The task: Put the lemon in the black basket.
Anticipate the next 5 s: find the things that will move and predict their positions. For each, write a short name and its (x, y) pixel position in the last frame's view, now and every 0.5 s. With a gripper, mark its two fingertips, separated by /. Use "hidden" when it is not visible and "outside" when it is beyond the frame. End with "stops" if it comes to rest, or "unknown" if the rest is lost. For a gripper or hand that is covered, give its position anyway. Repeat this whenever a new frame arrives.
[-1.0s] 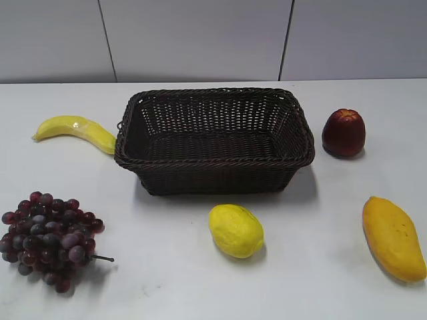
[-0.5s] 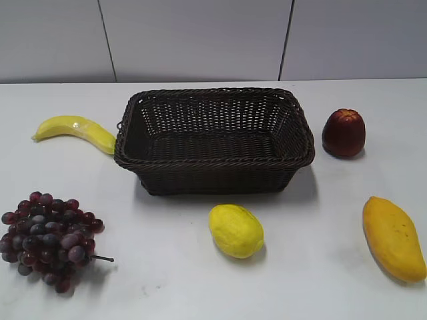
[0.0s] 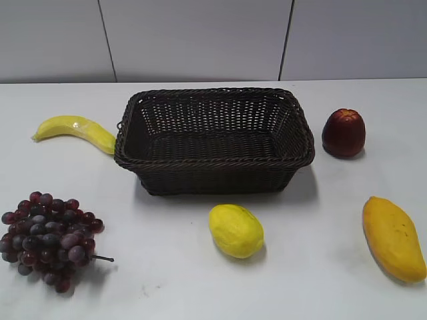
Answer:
yellow lemon: (236, 231) (236, 231) (236, 231) (236, 231) (236, 231) (237, 231) (233, 230) (220, 209) (215, 154) (210, 98) (206, 125)
robot's left gripper: outside outside/(19, 89) (147, 154)/(181, 158) (184, 253)/(224, 255) (207, 225)/(250, 212) (224, 255)/(266, 234) (228, 259)/(268, 237) (230, 269)/(264, 252) (231, 291)/(270, 277) (225, 127)/(260, 118) (198, 129)/(231, 129)

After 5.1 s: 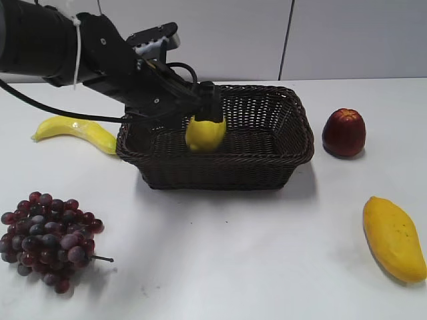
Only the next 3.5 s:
yellow lemon: (206, 133) (253, 145) (229, 153) stops
robot's left gripper: (197, 129)/(232, 130) (179, 106)/(214, 114) (51, 84)/(86, 100) outside outside outside stops

